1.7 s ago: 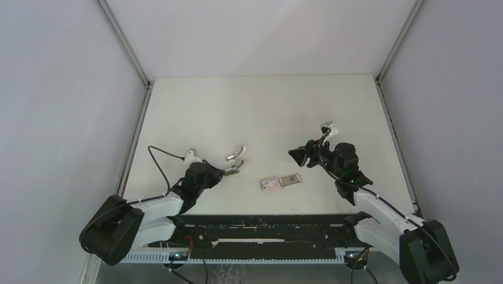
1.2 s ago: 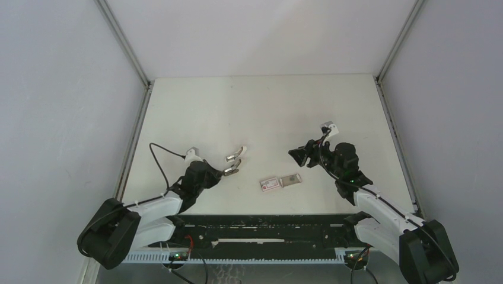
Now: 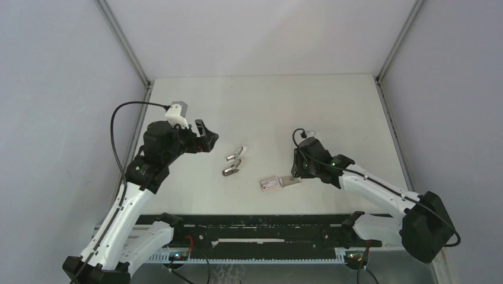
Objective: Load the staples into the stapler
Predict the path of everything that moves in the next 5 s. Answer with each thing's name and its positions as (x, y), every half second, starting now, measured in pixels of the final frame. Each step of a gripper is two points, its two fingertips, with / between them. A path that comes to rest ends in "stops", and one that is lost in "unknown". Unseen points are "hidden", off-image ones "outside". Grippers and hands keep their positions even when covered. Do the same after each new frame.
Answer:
short metal staple strip: (292, 179) hidden hidden hidden hidden hidden hidden (305, 163) (305, 163) (305, 165) (307, 169)
robot's right gripper: (293, 171)/(301, 171) (290, 177)/(297, 176) (289, 177)/(294, 176) (290, 177)/(294, 177) (291, 178)/(294, 177) (290, 172)/(292, 172) (300, 159)/(302, 160) (305, 162)/(308, 162) (302, 159)/(309, 159) (300, 159)/(306, 159) (301, 167)/(308, 167)

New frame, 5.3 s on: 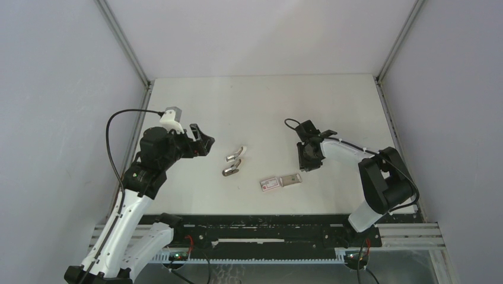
robot's left gripper: (194, 139)/(213, 138) (194, 139)/(213, 138) (194, 140)/(213, 139) (195, 140)/(213, 139) (213, 164)/(227, 161) (220, 163)/(233, 162) (230, 171)/(242, 171) (232, 169)/(244, 171) (243, 176)/(254, 179) (249, 173)/(260, 176) (234, 164)/(247, 168)
robot's right gripper: (303, 169)/(308, 169) (303, 171)/(309, 169) (303, 169)/(308, 167) (305, 168)/(307, 167) (304, 164)/(306, 163) (301, 165)/(302, 164) (299, 163)/(301, 163) (301, 167)/(303, 167) (299, 167)/(301, 167) (284, 165)/(286, 165) (269, 163)/(270, 162)

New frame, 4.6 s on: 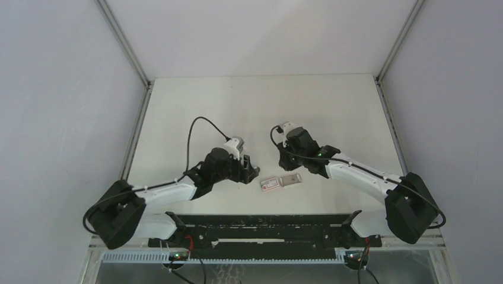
robot's left gripper: (246, 169)/(258, 173) (229, 162)/(241, 164) (233, 167)/(242, 167) (242, 163)/(243, 164) (239, 161)/(248, 164) (240, 158)/(246, 161) (241, 160)/(245, 161) (240, 160)/(244, 161) (237, 155)/(242, 157) (232, 151)/(238, 153) (226, 148)/(233, 149)
robot's right gripper: (280, 164)/(282, 163) (264, 164)/(265, 162) (258, 165)/(259, 164) (257, 167)/(258, 166) (257, 167)/(258, 166) (256, 166)/(258, 164) (252, 167)/(253, 165) stops

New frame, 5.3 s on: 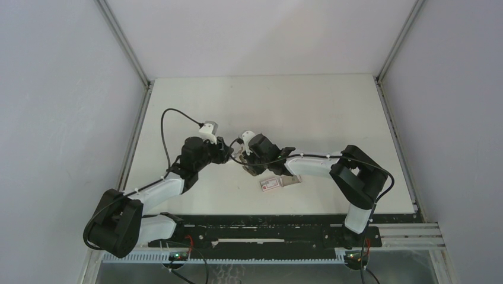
short metal staple strip: (292, 179) (292, 179) (292, 179) (292, 179) (292, 179) hidden hidden hidden hidden (266, 164) (259, 168)
robot's left gripper: (225, 147)/(232, 149) (225, 147)/(232, 149) (225, 147)/(232, 148) (225, 146)/(232, 148) (222, 148)/(233, 150) (220, 147)/(231, 149) (220, 147)/(231, 149) (220, 147)/(231, 149) (223, 145)/(234, 147) (240, 156)/(245, 161) (253, 172)/(254, 177)
robot's right gripper: (250, 167)/(251, 166) (251, 167)/(252, 166) (250, 166)/(251, 165) (250, 167)/(255, 162) (284, 168)/(291, 165) (291, 176)/(297, 176) (291, 176)/(295, 176) (291, 175)/(294, 175) (284, 168)/(286, 168) (266, 164)/(267, 163) (258, 167)/(258, 166)

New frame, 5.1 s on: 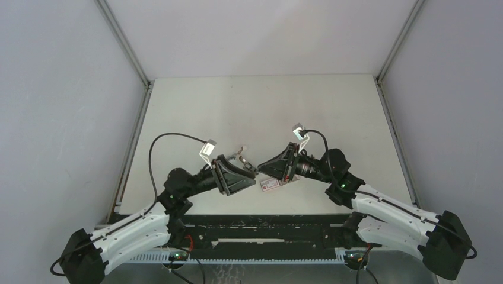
short metal staple strip: (257, 169) (256, 170) (256, 172) (257, 173) (258, 179) (251, 193) hidden hidden hidden (241, 193) (241, 193)
robot's left gripper: (255, 175)/(255, 180) (259, 175)/(259, 178) (259, 175)/(259, 176) (259, 176)/(259, 176) (259, 178)/(259, 178) (247, 195)/(248, 195) (239, 194)/(240, 194) (238, 197)/(239, 197) (236, 192)/(246, 198) (216, 164)/(231, 166) (197, 158)/(214, 157)
robot's right gripper: (257, 168)/(257, 167) (256, 171)/(256, 169) (256, 172)/(256, 170) (255, 172)/(256, 169) (263, 168)/(266, 162) (271, 169)/(275, 164) (273, 172)/(278, 167) (277, 174)/(281, 169) (278, 175)/(283, 171) (264, 182)/(271, 176) (238, 192)/(246, 184)

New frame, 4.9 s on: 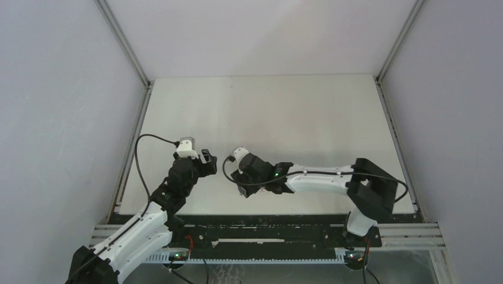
robot's left gripper: (198, 158)/(215, 157) (196, 158)/(214, 156) (197, 159)/(214, 158) (196, 159)/(214, 158) (204, 161)/(221, 161) (219, 148)/(233, 151) (228, 151)/(238, 155) (232, 153)/(240, 156) (236, 157)/(241, 159) (234, 175)/(239, 175) (247, 184)/(251, 183)
robot's right gripper: (240, 190)/(248, 182) (239, 194)/(244, 187) (240, 192)/(243, 189) (241, 192)/(243, 190) (242, 188)/(243, 186) (267, 172)/(269, 170) (273, 168)/(275, 167) stops

